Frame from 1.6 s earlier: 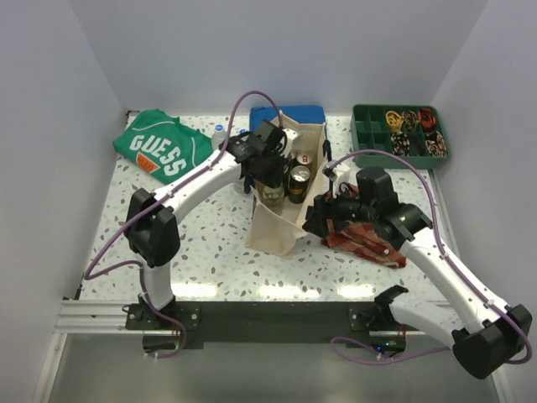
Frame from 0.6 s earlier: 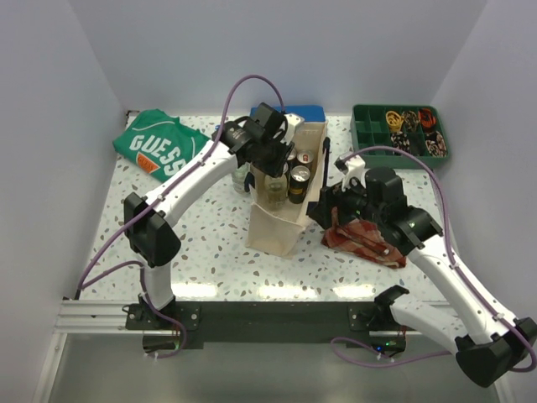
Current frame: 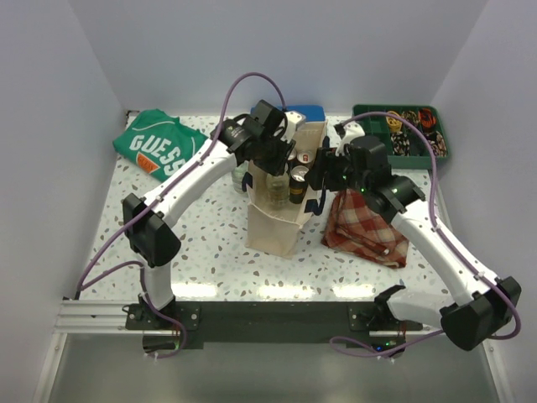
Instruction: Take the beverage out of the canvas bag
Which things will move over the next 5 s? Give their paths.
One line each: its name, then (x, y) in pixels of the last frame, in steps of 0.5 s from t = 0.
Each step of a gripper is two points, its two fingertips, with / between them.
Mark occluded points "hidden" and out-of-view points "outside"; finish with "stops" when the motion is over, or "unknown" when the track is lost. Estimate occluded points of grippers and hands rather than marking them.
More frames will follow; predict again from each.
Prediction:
clear glass bottle: (278, 186) (279, 185) (280, 184) (281, 182) (283, 177) (282, 167) (268, 154) (244, 137) (220, 157) (210, 165) (216, 169)
robot's left gripper: (276, 168)/(283, 172) (277, 167)/(284, 172) (279, 167)/(286, 172) (279, 168)/(286, 172) (281, 159)/(289, 164) (278, 148)/(286, 153) (265, 133)/(274, 138) (236, 112)/(247, 116) (217, 130)/(227, 133) (204, 143)/(214, 145) (209, 150)/(219, 152)
robot's right gripper: (306, 176)/(324, 174) (316, 177)/(319, 177) (321, 174)/(321, 174) (328, 169)/(329, 169) (324, 167)/(340, 165) (334, 167)/(354, 166) (333, 174)/(353, 174) (337, 177)/(357, 177) (336, 178)/(357, 177) (337, 176)/(365, 177) (342, 176)/(375, 178)

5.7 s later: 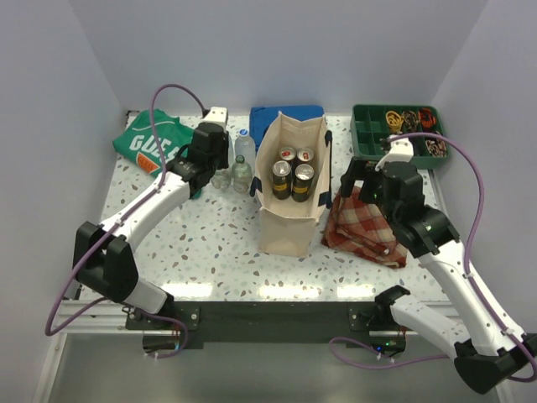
robot's left gripper: (214, 153)/(223, 153) (214, 159)/(223, 159) (215, 160)/(224, 160) (215, 159)/(223, 159) (213, 157)/(227, 156) (204, 151)/(226, 150) (196, 139)/(227, 137) (194, 129)/(227, 129) (208, 120)/(240, 127) (229, 119)/(256, 134) (254, 125)/(282, 144)
robot's right gripper: (343, 176)/(376, 178) (343, 178)/(376, 180) (343, 179)/(375, 181) (344, 179)/(377, 181) (344, 179)/(377, 181) (344, 179)/(377, 181) (340, 179)/(372, 181) (334, 180)/(366, 182) (330, 176)/(361, 178) stops

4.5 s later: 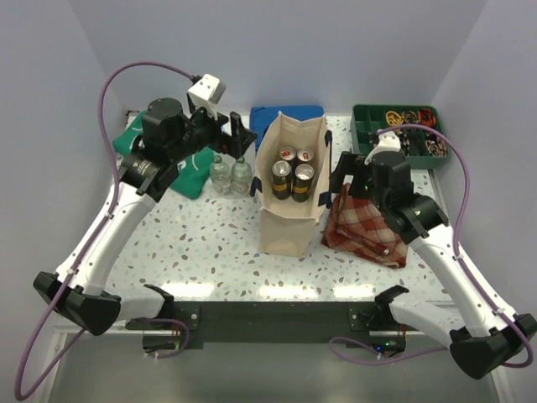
robot's left gripper: (230, 119)/(257, 134) (254, 125)/(282, 143) (269, 132)/(295, 153) (272, 141)/(298, 162) (283, 144)/(307, 163) (290, 151)/(312, 170) (297, 155)/(317, 174) (299, 159)/(319, 176) (298, 165)/(318, 181) (299, 166)/(319, 181) (299, 169)/(317, 182)
robot's right gripper: (331, 176)/(363, 178) (330, 176)/(361, 178) (327, 173)/(344, 174) (320, 183)/(326, 183) (315, 192)/(326, 190) (322, 188)/(342, 186) (327, 169)/(350, 166) stops

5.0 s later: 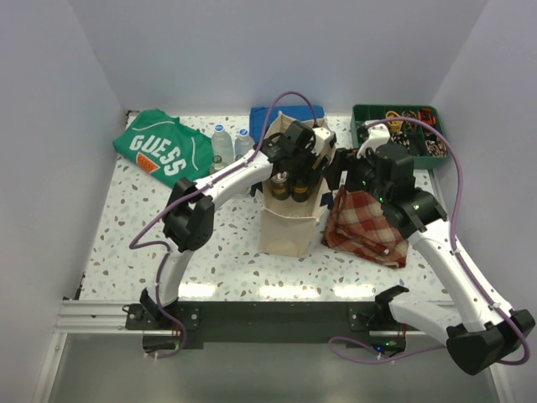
black and yellow can: (302, 183) (301, 183) (300, 182) (299, 180) (299, 179) (298, 178) (297, 175) (294, 169) (291, 163) (267, 158) (244, 166)
robot's left gripper: (299, 169)/(317, 182) (302, 170)/(315, 180) (300, 168)/(313, 179) (299, 167)/(312, 178) (299, 158)/(313, 169) (299, 160)/(312, 172) (298, 161)/(310, 174) (297, 156)/(310, 171) (289, 140)/(302, 156) (252, 119)/(272, 134) (230, 133)/(252, 144)

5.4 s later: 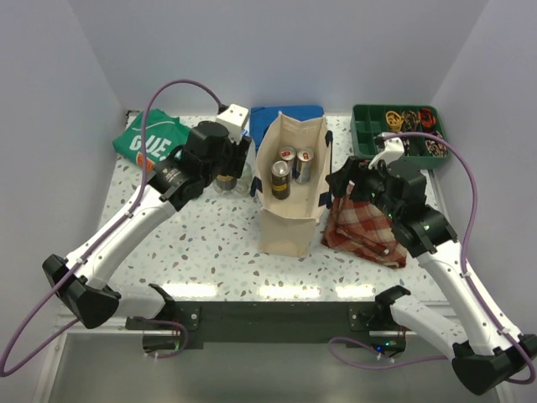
black and yellow can: (227, 172) (232, 184) (239, 191) (244, 192) stops
robot's left gripper: (222, 150)/(243, 158) (227, 162)/(246, 168) (231, 173)/(249, 178) (235, 174)/(252, 179) (236, 181)/(253, 186) (239, 179)/(256, 184) (239, 178)/(256, 183) (238, 178)/(255, 183) (238, 178)/(255, 183) (234, 177)/(254, 182) (231, 173)/(255, 178)

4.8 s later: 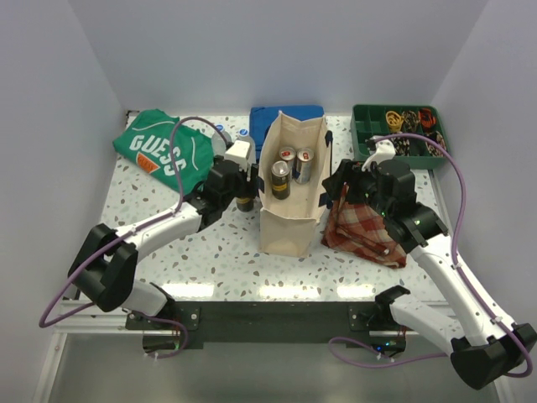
robot's left gripper: (233, 174)/(255, 180) (228, 164)/(253, 170) (220, 149)/(249, 155) (231, 140)/(260, 151) (269, 138)/(293, 156) (287, 154)/(308, 172) (286, 153)/(308, 170) (284, 156)/(306, 174) (284, 152)/(307, 170) (278, 161)/(300, 178) (273, 164)/(297, 179)
robot's right gripper: (324, 181)/(347, 181) (324, 182)/(347, 182) (324, 182)/(347, 182) (324, 182)/(347, 182) (327, 182)/(352, 181) (329, 182)/(355, 180) stops

